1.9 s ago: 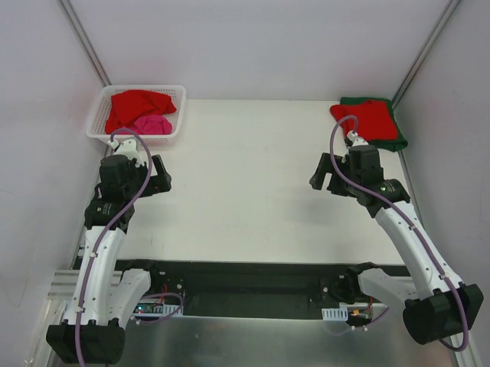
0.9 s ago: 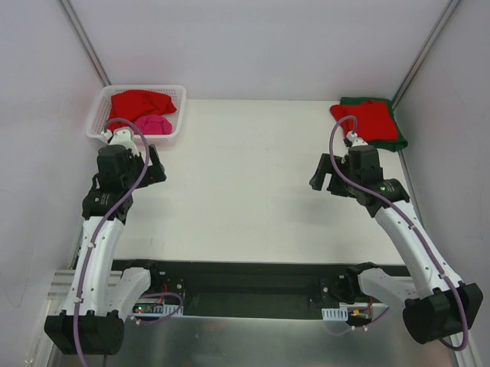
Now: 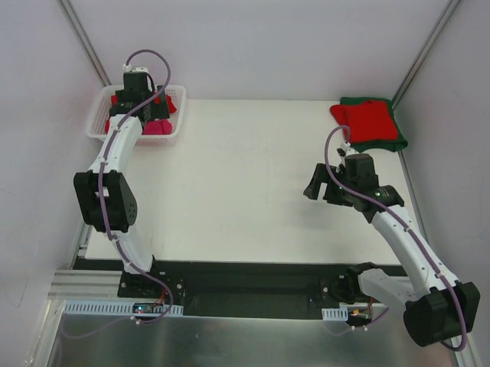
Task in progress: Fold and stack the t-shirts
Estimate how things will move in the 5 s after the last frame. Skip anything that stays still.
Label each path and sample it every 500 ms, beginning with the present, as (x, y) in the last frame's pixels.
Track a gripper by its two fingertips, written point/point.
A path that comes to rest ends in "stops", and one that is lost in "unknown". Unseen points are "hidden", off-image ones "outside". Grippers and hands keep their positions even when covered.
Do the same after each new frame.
pink t-shirt: (149, 126) (149, 126) (149, 126) (149, 126) (151, 124) (156, 120) (160, 115) (170, 113) (196, 149) (220, 191) (232, 201)
robot's left gripper: (136, 116)/(162, 113) (141, 117)/(165, 116) (146, 121)/(170, 121) (154, 120)/(169, 119) (161, 122)/(162, 122) (157, 114)/(157, 114) (154, 90)/(155, 90) (161, 82)/(162, 82) (171, 102)/(171, 102) (195, 131)/(195, 131) (238, 162)/(239, 162)
robot's right gripper: (305, 192)/(329, 197) (304, 194)/(328, 198) (304, 195)/(328, 199) (306, 196)/(330, 200) (306, 196)/(330, 200) (306, 196)/(330, 200) (305, 198)/(329, 202) (305, 200)/(329, 204) (306, 200)/(330, 205) (305, 201)/(328, 206) (303, 202)/(327, 207)

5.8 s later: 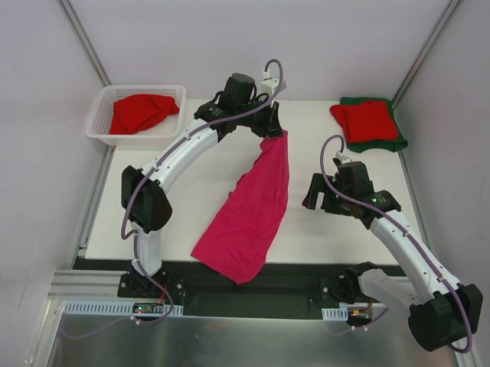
pink t-shirt: (250, 216) (254, 214) (259, 213) (263, 212) (263, 212) (263, 212) (263, 212) (263, 212) (262, 211) (262, 208) (261, 205)
robot's left gripper: (284, 134)/(284, 134) (301, 136)/(303, 138) (276, 157)/(291, 168) (247, 214)/(265, 229) (229, 244)/(249, 255) (226, 266)/(245, 276) (221, 269)/(241, 278) (236, 265)/(251, 273) (246, 269)/(246, 269) (234, 251)/(234, 251) (212, 232)/(212, 232)

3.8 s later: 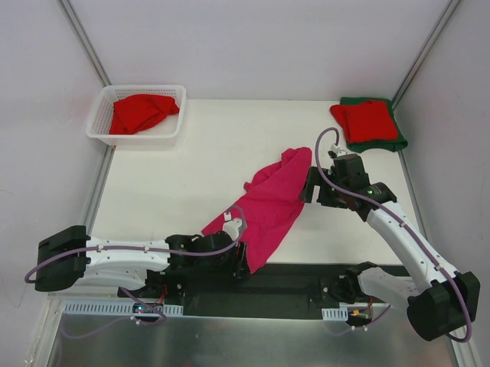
pink t-shirt: (263, 212) (262, 209) (261, 206) (259, 203) (251, 197) (247, 196) stops
robot's left gripper: (241, 267)/(249, 271) (241, 262)/(242, 262) (218, 241)/(218, 241) (203, 218)/(204, 218) (189, 198)/(189, 198) (184, 184)/(185, 183) (181, 185)/(182, 185) stops
robot's right gripper: (300, 197)/(324, 200) (300, 197)/(324, 200) (298, 198)/(322, 201) (296, 199)/(320, 202) (295, 200)/(319, 203) (298, 198)/(323, 200) (295, 171)/(318, 175) (297, 171)/(319, 177) (304, 176)/(304, 176) (301, 175)/(311, 178) (299, 169)/(310, 172)

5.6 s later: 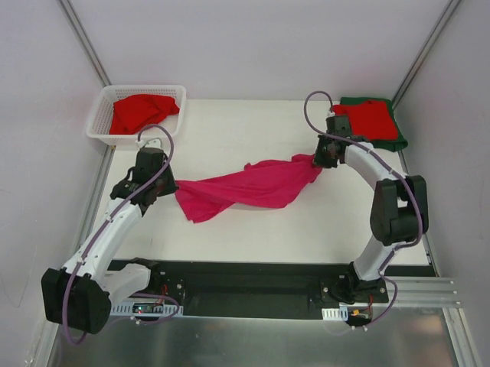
pink t-shirt: (250, 187) (264, 174) (259, 167) (269, 162) (269, 165) (271, 187) (266, 211) stops
robot's left gripper: (174, 184)/(174, 183) (167, 177)/(167, 177) (154, 165)/(155, 165) (138, 156)/(138, 156) (121, 159)/(122, 159) (141, 172)/(141, 172) (172, 182)/(194, 177) (183, 180)/(205, 178) (205, 233)/(221, 233) (205, 257)/(221, 256) (215, 251)/(230, 250)
robot's right gripper: (315, 165)/(315, 165) (336, 148)/(336, 148) (345, 142)/(345, 142) (362, 134)/(362, 134) (371, 137)/(371, 137) (371, 158)/(371, 158) (307, 172)/(332, 176) (304, 174)/(330, 176) (303, 180)/(329, 181) stops

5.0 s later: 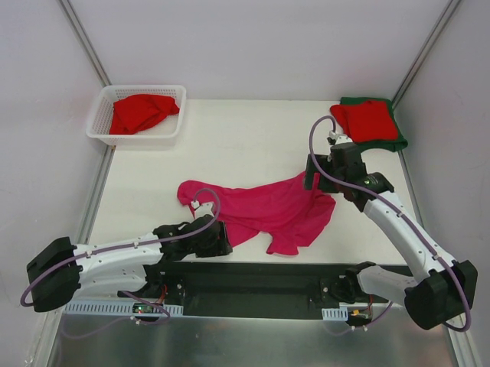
pink t-shirt: (264, 211) (264, 211) (264, 211) (264, 211) (264, 211) (259, 206) (259, 199) (261, 192) (267, 182) (267, 180) (262, 184)
robot's left gripper: (216, 250)/(231, 249) (222, 250)/(222, 250) (226, 246)/(226, 246) (227, 245)/(227, 245) (226, 245)/(226, 245) (222, 246)/(222, 246) (219, 246)/(219, 246) (211, 249)/(212, 249) (202, 251)/(202, 251) (190, 254)/(190, 253) (187, 254)/(187, 254)
robot's right gripper: (304, 181)/(330, 183) (305, 183)/(331, 184) (299, 218)/(323, 219) (289, 245)/(311, 243) (288, 245)/(293, 244) (294, 215)/(294, 215) (304, 183)/(304, 183) (317, 148)/(317, 148) (313, 115)/(313, 115) (323, 114)/(323, 114) (316, 137)/(341, 137)

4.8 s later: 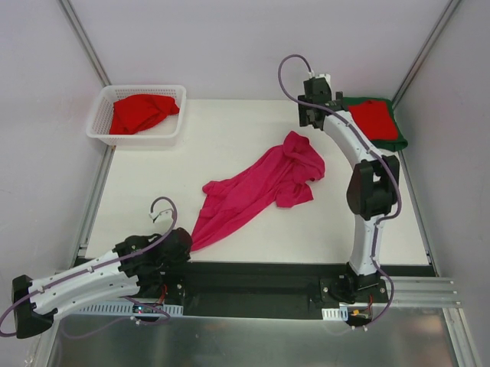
pink t-shirt: (262, 184) (262, 184) (262, 184) (262, 184) (262, 184) (262, 184) (262, 184) (262, 184) (263, 184) (270, 181) (276, 181)
robot's left gripper: (187, 254)/(187, 254) (187, 250)/(188, 250) (189, 247)/(190, 247) (190, 246)/(190, 246) (190, 246)/(190, 246) (190, 246)/(190, 246) (190, 246)/(190, 245) (190, 245)/(190, 245) (190, 245)/(190, 245) (190, 222)/(191, 222) (157, 199)/(157, 199)
robot's right gripper: (312, 121)/(336, 119) (317, 160)/(342, 165) (298, 202)/(318, 212) (302, 203)/(320, 213) (307, 195)/(322, 203) (305, 191)/(317, 197) (305, 191)/(313, 196) (308, 195)/(309, 195) (310, 196)/(310, 196) (345, 160)/(345, 160) (376, 158)/(376, 158)

